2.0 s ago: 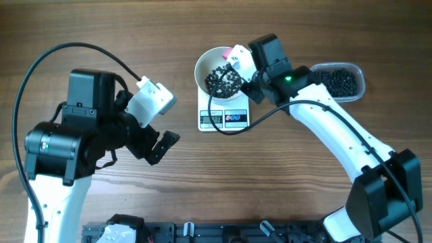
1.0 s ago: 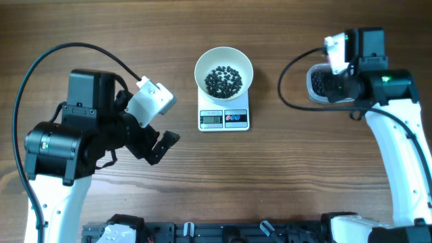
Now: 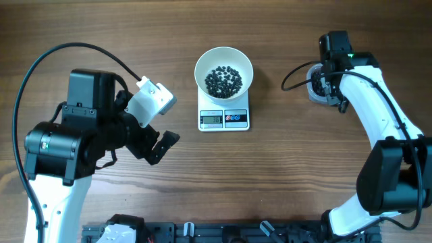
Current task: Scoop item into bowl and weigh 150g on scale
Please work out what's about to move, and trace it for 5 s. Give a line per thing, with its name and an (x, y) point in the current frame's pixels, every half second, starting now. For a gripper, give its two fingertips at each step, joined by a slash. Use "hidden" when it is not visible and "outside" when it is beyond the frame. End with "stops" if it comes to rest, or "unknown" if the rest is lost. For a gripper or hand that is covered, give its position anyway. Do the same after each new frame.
pink scoop with blue handle: hidden hidden hidden hidden (333, 83) (336, 85) (336, 87) (337, 88) (343, 88) (350, 87) (350, 83)
robot's right gripper: (354, 94)/(355, 94) (347, 97)/(348, 96) (337, 98)/(338, 97) (332, 97)/(333, 97) (330, 98)/(331, 98) (332, 99)/(332, 99) (334, 100)/(334, 100) (334, 101)/(335, 101) (342, 103)/(342, 103) (351, 101)/(352, 101) (351, 98)/(351, 98)

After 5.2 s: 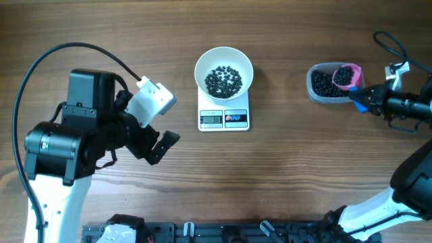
pink scoop with blue handle: (350, 81) (344, 71) (311, 62) (267, 56) (240, 66) (235, 72) (238, 68) (235, 66) (234, 61) (234, 61) (232, 66)
robot's right gripper: (350, 94)/(350, 95) (345, 85)/(345, 86) (314, 79)/(314, 79) (272, 68)/(273, 68) (243, 84)/(244, 84) (240, 86)/(241, 86) (245, 80)/(246, 80) (243, 80)/(243, 79) (244, 73)/(244, 73) (241, 73)/(241, 73) (239, 80)/(240, 80)

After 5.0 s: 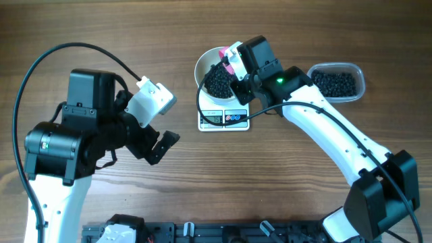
pink scoop with blue handle: (232, 66) (280, 46) (339, 62) hidden hidden (326, 81) (325, 85) (326, 85) (330, 86) (334, 85) (337, 82)
robot's right gripper: (239, 80)/(240, 80) (272, 60)/(273, 59) (342, 86)/(343, 86) (335, 94)/(335, 94) (325, 94)/(326, 94) (326, 95)/(327, 95) (321, 100)/(321, 100) (314, 102)/(315, 102) (324, 104)/(325, 104) (332, 99)/(333, 99) (330, 99)/(331, 99)

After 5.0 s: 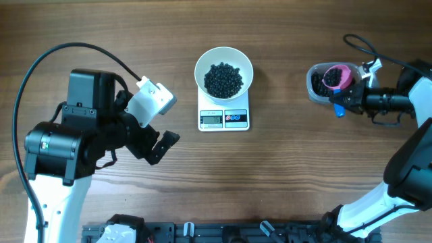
pink scoop with blue handle: (337, 82) (333, 76) (325, 64) (296, 55) (270, 52) (252, 62) (243, 67) stops
robot's right gripper: (330, 99)/(331, 99) (327, 92)/(327, 93) (317, 84)/(317, 84) (289, 78)/(289, 78) (267, 75)/(268, 75) (249, 84)/(250, 84) (244, 88)/(244, 87) (245, 89)/(245, 88) (249, 87)/(250, 86) (253, 85)/(254, 85) (255, 85)/(256, 84)

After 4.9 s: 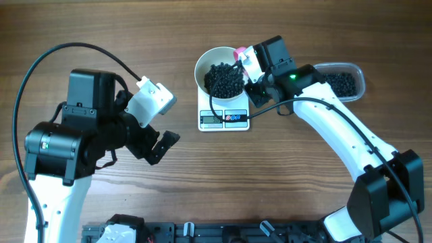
pink scoop with blue handle: (245, 67) (242, 66) (241, 66) (247, 64) (277, 55) (333, 78) (333, 81) (330, 83) (327, 84) (328, 85) (331, 88)
robot's right gripper: (254, 85)/(254, 85) (253, 84)/(253, 83) (252, 84)/(253, 83) (253, 83)/(253, 82) (283, 76)/(284, 76) (334, 95)/(335, 95) (333, 99)/(333, 99) (330, 100)/(333, 100) (331, 100)/(332, 100) (328, 100)/(334, 100) (319, 92)/(339, 97)

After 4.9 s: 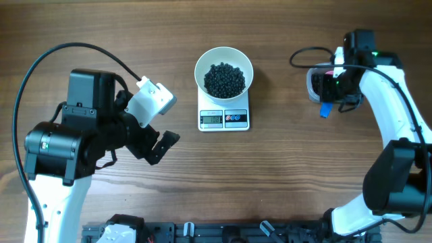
robot's right gripper: (322, 97)/(336, 99) (352, 70)/(374, 95) (332, 99)/(339, 131) (331, 104)/(329, 133) (327, 100)/(325, 128) (311, 104)/(310, 132) (316, 107)/(314, 133) (322, 100)/(319, 127) (321, 102)/(313, 128) (326, 101)/(318, 124) (324, 100)/(316, 118)

